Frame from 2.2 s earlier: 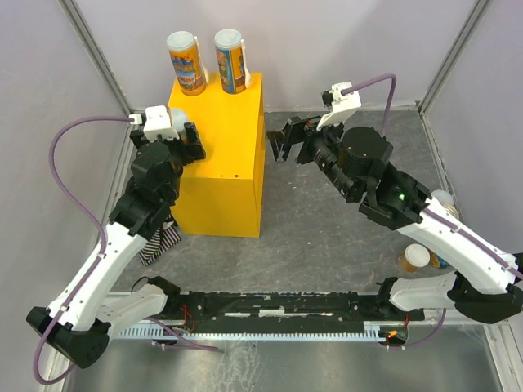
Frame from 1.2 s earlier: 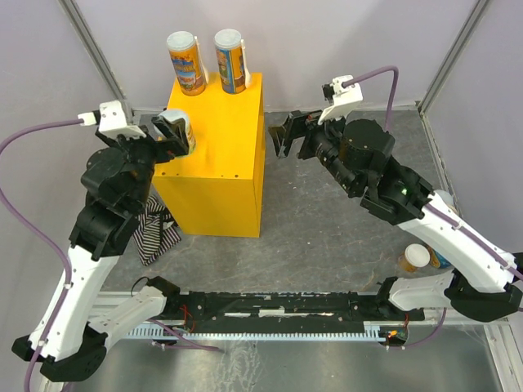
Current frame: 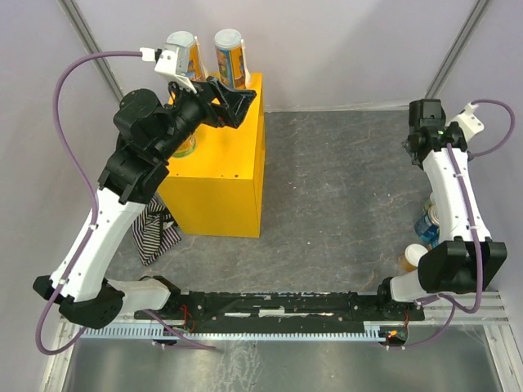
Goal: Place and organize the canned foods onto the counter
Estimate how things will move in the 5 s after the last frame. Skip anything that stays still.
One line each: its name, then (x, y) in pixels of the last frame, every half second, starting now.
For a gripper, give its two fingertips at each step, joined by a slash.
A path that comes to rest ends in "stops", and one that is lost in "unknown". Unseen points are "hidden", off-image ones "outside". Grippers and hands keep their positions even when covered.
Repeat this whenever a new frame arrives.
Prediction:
small blue can with metal lid: (431, 223) (431, 223) (431, 223) (426, 220) (412, 214) (399, 207) (385, 201) (362, 194) (343, 189) stops
robot's left gripper: (223, 85)/(253, 92) (243, 97)/(271, 106) (260, 112)/(287, 122) (266, 119)/(292, 131) (269, 123)/(293, 137) (266, 126)/(291, 140) (260, 124)/(285, 140) (254, 130)/(279, 145) (250, 129)/(274, 145) (264, 133)/(287, 149) (274, 140)/(294, 156)
robot's right gripper: (421, 153)/(441, 176) (438, 179)/(453, 203) (450, 188)/(462, 213) (463, 198)/(471, 223) (460, 208)/(466, 231) (442, 210)/(451, 232) (403, 193)/(416, 212) (357, 179)/(373, 195) (359, 161)/(377, 180) (430, 178)/(441, 205) (457, 224)/(462, 254)

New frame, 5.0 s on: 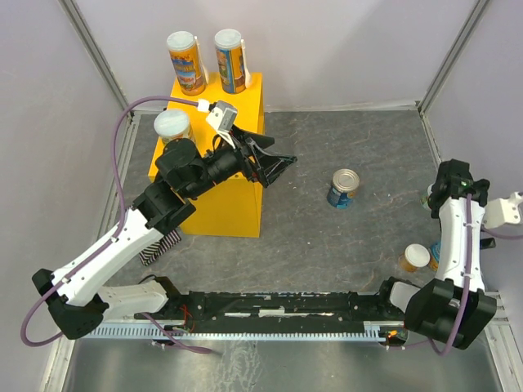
large blue soup can: (449, 252) (449, 252) (449, 251) (450, 251) (452, 251) hidden hidden (421, 239) (419, 240) (418, 239) (411, 229)
robot's left gripper: (274, 140)/(295, 156) (277, 142)/(297, 158) (279, 147)/(299, 163) (284, 151)/(304, 168) (289, 153)/(308, 171) (289, 158)/(308, 175) (287, 157)/(306, 174) (286, 151)/(306, 169) (285, 154)/(305, 172) (284, 157)/(303, 176) (283, 156)/(302, 177)
robot's right gripper: (457, 224)/(462, 254) (467, 240)/(468, 269) (471, 240)/(470, 269) (470, 243)/(467, 272) (471, 235)/(466, 263) (448, 224)/(451, 252) (401, 217)/(412, 241) (411, 180)/(427, 207) (450, 224)/(455, 253) (447, 245)/(449, 273) (439, 233)/(442, 253)

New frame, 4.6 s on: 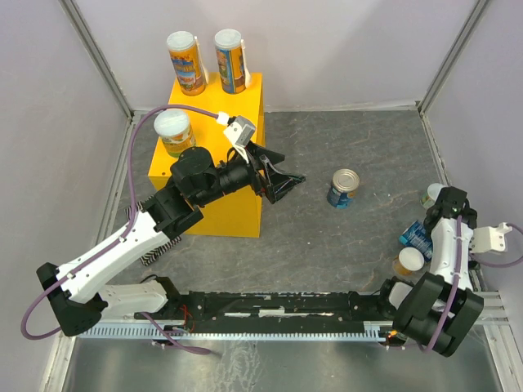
small blue can with metal lid: (343, 189) (343, 189) (340, 188) (335, 186) (331, 183) stops
large blue soup can: (418, 239) (409, 227) (386, 217) (355, 210) (339, 218) (334, 224) stops
robot's left gripper: (284, 157)/(303, 176) (283, 156)/(302, 177) (281, 157)/(302, 177) (276, 159)/(297, 176) (277, 160)/(297, 175) (275, 162)/(294, 176) (265, 155)/(284, 167) (252, 155)/(271, 167) (244, 153)/(263, 165) (242, 152)/(262, 163) (246, 153)/(267, 162)
robot's right gripper: (447, 244)/(448, 271) (439, 231)/(441, 249) (397, 208)/(404, 220) (370, 203)/(380, 214) (353, 207)/(366, 216) (352, 206)/(373, 215) (317, 208)/(346, 200) (317, 223)/(340, 206) (317, 226)/(338, 208) (316, 231)/(335, 211) (319, 230)/(337, 211)

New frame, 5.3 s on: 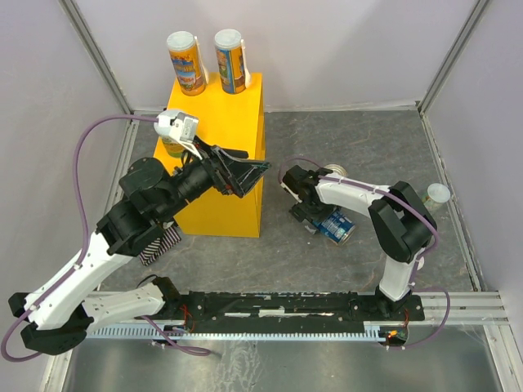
large blue soup can: (334, 225) (323, 229) (318, 229) (320, 227) (322, 206) (325, 180) (315, 147) (300, 122) (277, 113) (255, 111) (239, 107)
robot's left gripper: (246, 152)/(268, 162) (247, 149)/(268, 159) (247, 149)/(268, 159) (242, 147)/(264, 155) (232, 143)/(255, 150) (219, 140)/(242, 144) (222, 136)/(245, 140) (221, 131)/(242, 137) (216, 131)/(237, 138) (198, 130)/(218, 137) (193, 131)/(215, 137)
robot's right gripper: (319, 231)/(336, 213) (306, 231)/(326, 216) (301, 226)/(323, 214) (304, 226)/(328, 216) (308, 214)/(333, 203) (307, 172)/(336, 160) (298, 139)/(328, 125) (285, 113)/(315, 98) (258, 109)/(287, 92) (231, 110)/(258, 90) (219, 106)/(245, 87)

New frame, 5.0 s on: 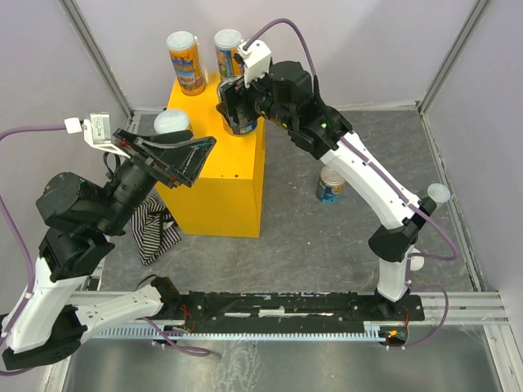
large blue soup can: (238, 107) (234, 105) (234, 105) (234, 105) (233, 105) (229, 105) (225, 106) (220, 106) (214, 105) (207, 102) (202, 99)
robot's left gripper: (193, 131)/(215, 136) (191, 130)/(214, 136) (192, 130)/(215, 135) (184, 131)/(207, 133) (179, 130)/(200, 132) (174, 132)/(195, 134) stops
robot's right gripper: (218, 105)/(245, 86) (213, 100)/(240, 80) (213, 85)/(242, 63) (263, 78)/(267, 76) (255, 92)/(255, 92) (250, 96)/(250, 96) (246, 103)/(246, 103) (246, 115)/(246, 115) (232, 116)/(232, 116) (224, 115)/(224, 115) (217, 112)/(217, 112)

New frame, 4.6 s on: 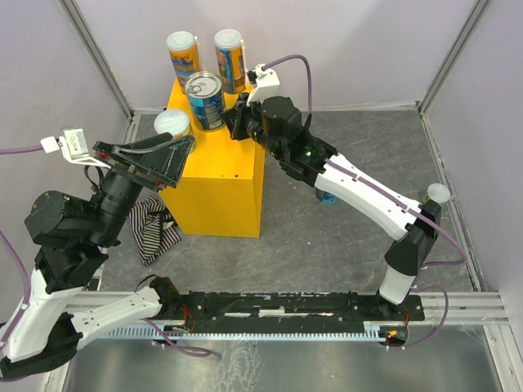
large blue soup can: (205, 101) (200, 98) (199, 98) (198, 98) (192, 96) (189, 94) (186, 94) stops
robot's left gripper: (172, 133)/(193, 135) (172, 133)/(194, 135) (172, 134)/(194, 136) (173, 135)/(194, 136) (172, 135)/(194, 136) (172, 135)/(194, 136) (173, 135)/(195, 136) (173, 135)/(195, 136) (172, 136)/(194, 138) (188, 133)/(213, 135) (210, 134)/(234, 139)
robot's right gripper: (222, 114)/(222, 114) (215, 112)/(215, 112) (218, 110)/(218, 110) (219, 100)/(219, 100) (212, 103)/(212, 103) (209, 102)/(209, 102) (206, 102)/(206, 102) (204, 102)/(204, 102) (207, 110)/(211, 109) (246, 118)/(278, 110) (302, 164)/(335, 159)

